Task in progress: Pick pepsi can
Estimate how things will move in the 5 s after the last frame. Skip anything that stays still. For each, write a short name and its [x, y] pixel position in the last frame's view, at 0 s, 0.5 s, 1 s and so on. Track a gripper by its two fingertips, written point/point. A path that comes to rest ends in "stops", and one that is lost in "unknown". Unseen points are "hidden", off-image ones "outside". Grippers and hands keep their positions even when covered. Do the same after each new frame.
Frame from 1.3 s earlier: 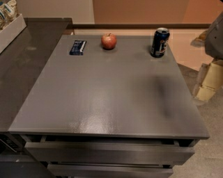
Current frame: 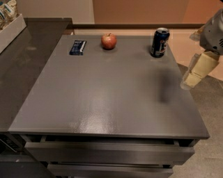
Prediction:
robot gripper: [185, 86]/[192, 37] [179, 74]/[192, 31] [175, 63]/[193, 26] [171, 62]/[190, 28] [167, 60]/[188, 30] [164, 58]/[185, 32] [161, 55]/[182, 32] [159, 52]/[180, 31] [157, 49]/[177, 30] [155, 48]/[174, 31] [155, 45]/[169, 33]

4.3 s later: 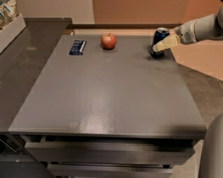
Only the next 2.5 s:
blue Pepsi can: [160, 42] [160, 42] [160, 42] [160, 38] [161, 32] [160, 28]
robot gripper: [155, 48]/[176, 30] [155, 46]/[171, 32] [154, 44]/[166, 34] [155, 40]/[167, 30] [155, 35]/[167, 24] [155, 31]/[167, 19]

